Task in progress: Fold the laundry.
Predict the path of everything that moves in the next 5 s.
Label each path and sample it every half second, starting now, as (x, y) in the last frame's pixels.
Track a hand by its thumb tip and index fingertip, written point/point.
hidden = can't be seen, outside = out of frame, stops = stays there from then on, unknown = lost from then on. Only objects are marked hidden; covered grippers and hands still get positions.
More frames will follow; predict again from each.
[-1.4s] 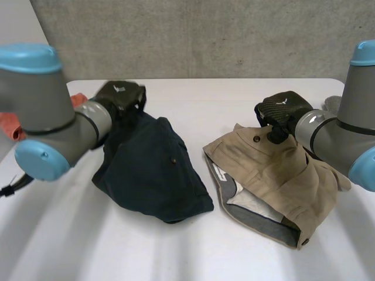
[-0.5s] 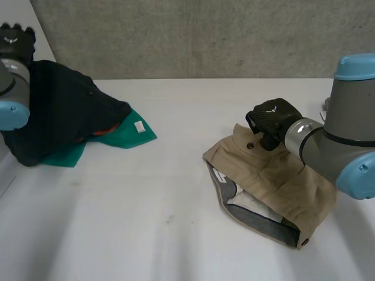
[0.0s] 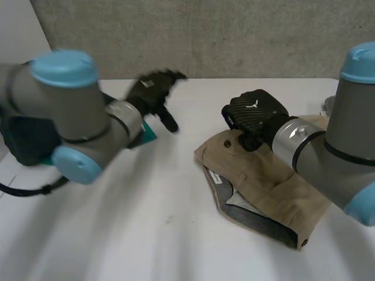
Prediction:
khaki shorts: (270, 177) (239, 176) (209, 175) (190, 174) (192, 171) (194, 168) (197, 164) (200, 154) (203, 145) (205, 141) (203, 148)
left black-gloved robot hand: (175, 129)/(186, 77) (202, 139)/(217, 88) (228, 149)/(248, 100) (182, 117)/(199, 66) (147, 152)/(162, 121) (123, 165)/(138, 143) (122, 153)/(136, 129) (125, 155)/(139, 134) (129, 157)/(141, 138) (132, 167)/(143, 150) (133, 189)/(144, 171)
right black-gloved robot hand: (245, 145)/(231, 128) (265, 131)/(250, 97) (285, 118)/(269, 67) (272, 143)/(248, 85) (241, 170)/(222, 120) (231, 181)/(216, 142) (243, 172)/(229, 143) (246, 168)/(230, 143) (248, 164)/(231, 144) (256, 166)/(239, 148) (275, 178)/(258, 156)

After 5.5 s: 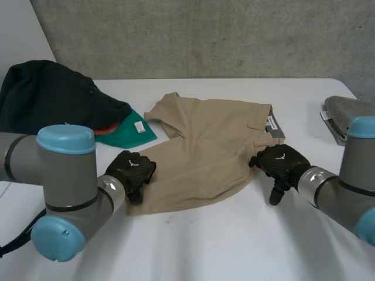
khaki shorts: (203, 152) (202, 147) (199, 147) (190, 155) (182, 164) (185, 88) (187, 80) (187, 139) (187, 137) (201, 157) (210, 120)
left black-gloved robot hand: (137, 202)/(148, 181) (137, 190)/(149, 170) (135, 175)/(147, 157) (130, 156)/(142, 140) (126, 137)/(137, 122) outside outside (122, 150)/(132, 134) (123, 150)/(134, 133) (126, 173)/(140, 156) (128, 197)/(146, 180)
right black-gloved robot hand: (274, 203)/(251, 166) (257, 179)/(242, 156) (248, 168)/(235, 149) (250, 175)/(232, 145) (252, 183)/(230, 141) (268, 76)/(255, 56) (270, 80)/(261, 71) (259, 180)/(245, 167) (257, 166)/(245, 153) (272, 182)/(258, 166) (293, 125)/(280, 111)

